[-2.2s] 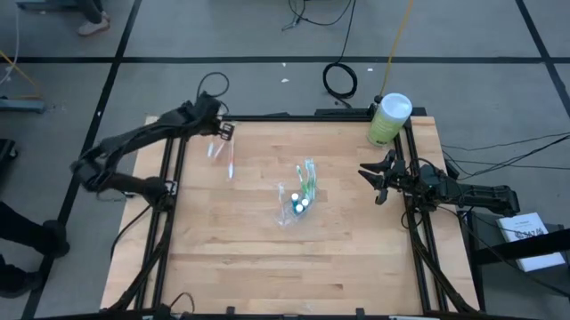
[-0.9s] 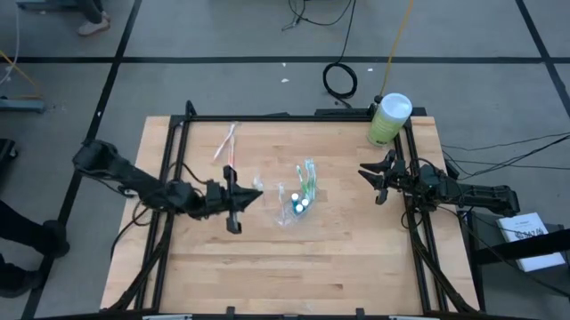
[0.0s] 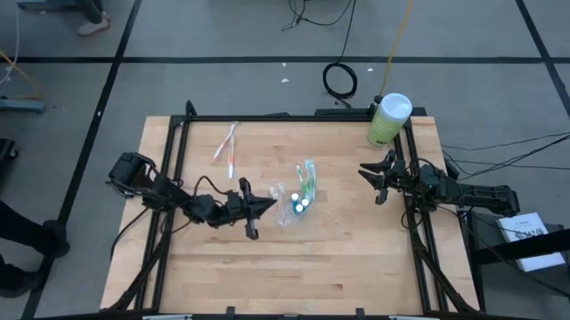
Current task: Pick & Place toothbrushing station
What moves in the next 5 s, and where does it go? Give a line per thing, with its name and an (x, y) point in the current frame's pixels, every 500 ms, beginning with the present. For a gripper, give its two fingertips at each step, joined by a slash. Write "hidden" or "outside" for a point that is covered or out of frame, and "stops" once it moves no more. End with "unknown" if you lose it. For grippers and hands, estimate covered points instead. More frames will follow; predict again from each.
robot's left gripper: (276, 200)/(276, 200) (281, 201)/(281, 201) (285, 204)/(285, 204) (285, 204)/(285, 204) (284, 200)/(286, 207) (280, 192)/(284, 205) (251, 153)/(261, 161) (237, 132)/(247, 137) (230, 144)/(240, 146) (230, 148)/(240, 149) (234, 152)/(237, 152)

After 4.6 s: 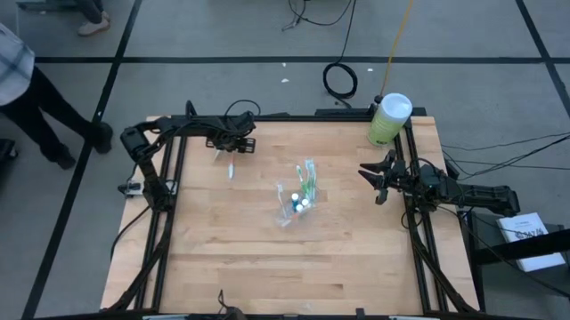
wrapped orange toothbrush: (232, 156) (233, 157) (236, 158) (250, 142) (263, 161) (275, 183) (282, 197) (284, 201) (285, 203) (287, 207) (287, 208)
robot's left gripper: (229, 148)/(239, 150) (235, 152)/(237, 152) (241, 148)/(242, 148) (256, 131)/(256, 131) (272, 153)/(272, 153) (278, 177)/(278, 177) (282, 194)/(282, 195) (287, 198)/(287, 198) (284, 197)/(284, 197) (288, 201)/(288, 201) (289, 202)/(289, 203)

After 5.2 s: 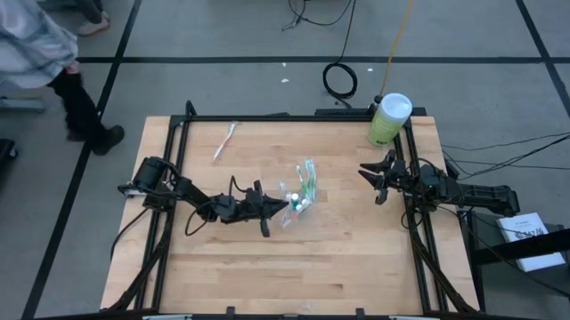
wrapped pink toothbrush: (225, 141) (225, 141) (225, 141) (225, 141) (225, 141) (225, 141) (225, 141) (225, 141) (225, 141) (241, 136) (262, 144)
robot's left gripper: (289, 202)/(289, 202) (287, 196)/(289, 203) (285, 190)/(288, 203) (265, 161)/(273, 173) (230, 134)/(242, 139) (222, 127)/(233, 131) (221, 132)/(232, 134) (228, 133)/(236, 135) (232, 137)/(233, 137) (249, 127)/(249, 127) (269, 140)/(270, 140)

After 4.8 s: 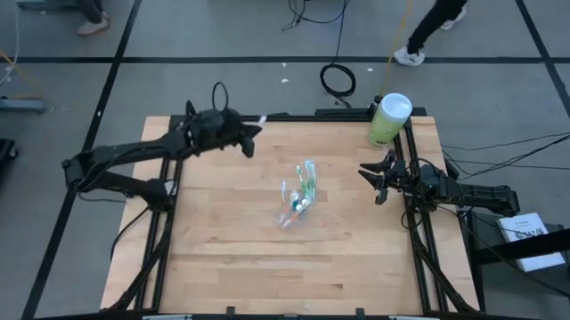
wrapped pink toothbrush: (256, 132) (271, 163) (277, 189) (284, 214) (281, 205) (290, 205) (294, 206) stops
robot's left gripper: (260, 127)/(261, 127) (273, 158)/(273, 159) (287, 198)/(287, 199) (291, 219)/(291, 220) (280, 199)/(280, 200) (291, 199)/(292, 200) (296, 201)/(296, 202) (296, 208)/(296, 209) (295, 206)/(296, 208) (295, 204)/(296, 207) (295, 203)/(297, 214)

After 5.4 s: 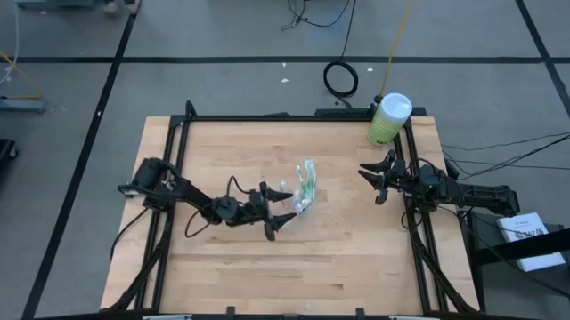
robot's left gripper: (293, 195)/(297, 214) (273, 183)/(276, 202) (225, 163)/(227, 183) (229, 176)/(229, 195) (218, 170)/(217, 188) (223, 172)/(222, 189) stops

